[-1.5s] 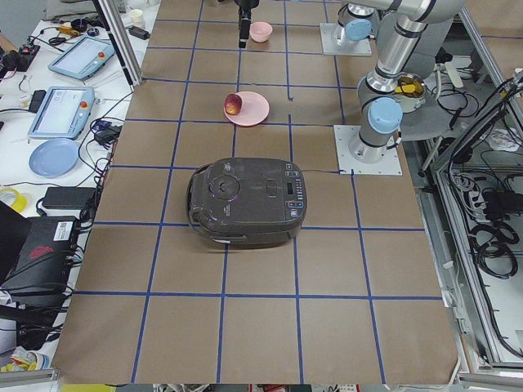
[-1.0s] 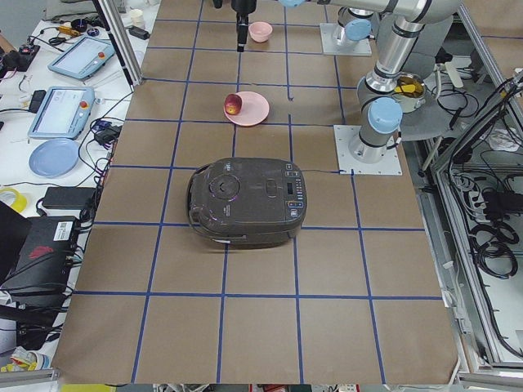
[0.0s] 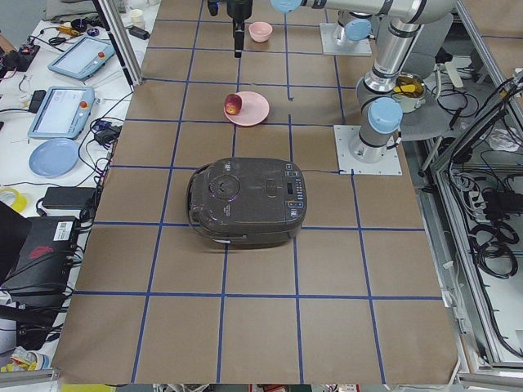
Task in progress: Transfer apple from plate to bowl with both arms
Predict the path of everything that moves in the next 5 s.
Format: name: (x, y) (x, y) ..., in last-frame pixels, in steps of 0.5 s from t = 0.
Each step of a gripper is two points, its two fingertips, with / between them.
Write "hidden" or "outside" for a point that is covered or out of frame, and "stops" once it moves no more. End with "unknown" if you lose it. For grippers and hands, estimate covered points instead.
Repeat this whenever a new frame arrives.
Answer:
small pink bowl: (261, 32) (261, 32) (261, 32) (261, 32) (261, 32) (261, 32) (261, 32) (261, 32) (261, 37) (261, 46) (263, 54)
left gripper: (238, 57)/(239, 49) (233, 56)/(235, 48) (229, 56)/(231, 47) (229, 57)/(231, 48) (229, 58)/(231, 49) (228, 66)/(231, 57) (227, 80)/(230, 72) (226, 95)/(228, 86) (227, 104)/(229, 95) (229, 108)/(231, 99) (230, 109)/(232, 100)
right gripper: outside outside outside outside (257, 20)/(257, 15) (257, 21)/(257, 17) (258, 24)/(258, 20) (259, 26)/(259, 23) (260, 32)/(260, 29) (261, 41)/(261, 38) (262, 45)/(262, 41)

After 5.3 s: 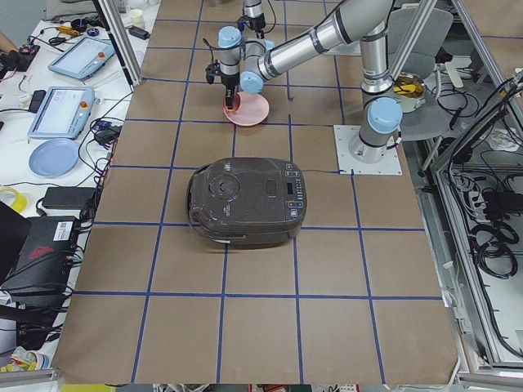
red apple: (232, 102) (239, 85) (246, 68) (253, 51) (256, 52) (259, 52) (260, 53) (261, 54) stops
left gripper: (230, 108)/(231, 99) (238, 91)/(240, 82) (246, 74)/(248, 66) (255, 57)/(257, 50) (257, 57)/(260, 49) (259, 57)/(262, 50) (261, 58)/(263, 51) (262, 59)/(265, 52) (264, 60)/(266, 53) (264, 57)/(267, 50) (260, 51)/(263, 45)

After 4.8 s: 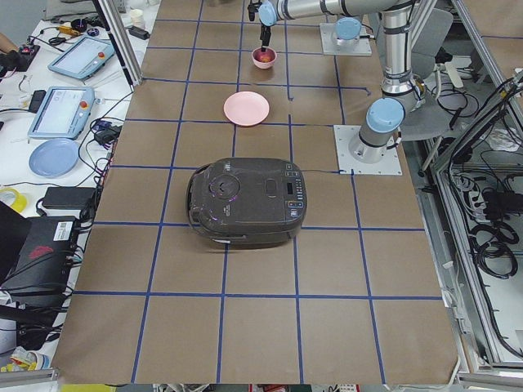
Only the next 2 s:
left gripper: (263, 51)/(266, 45) (254, 51)/(257, 44) (245, 55)/(248, 47) (239, 66)/(241, 57) (239, 68)/(241, 60)

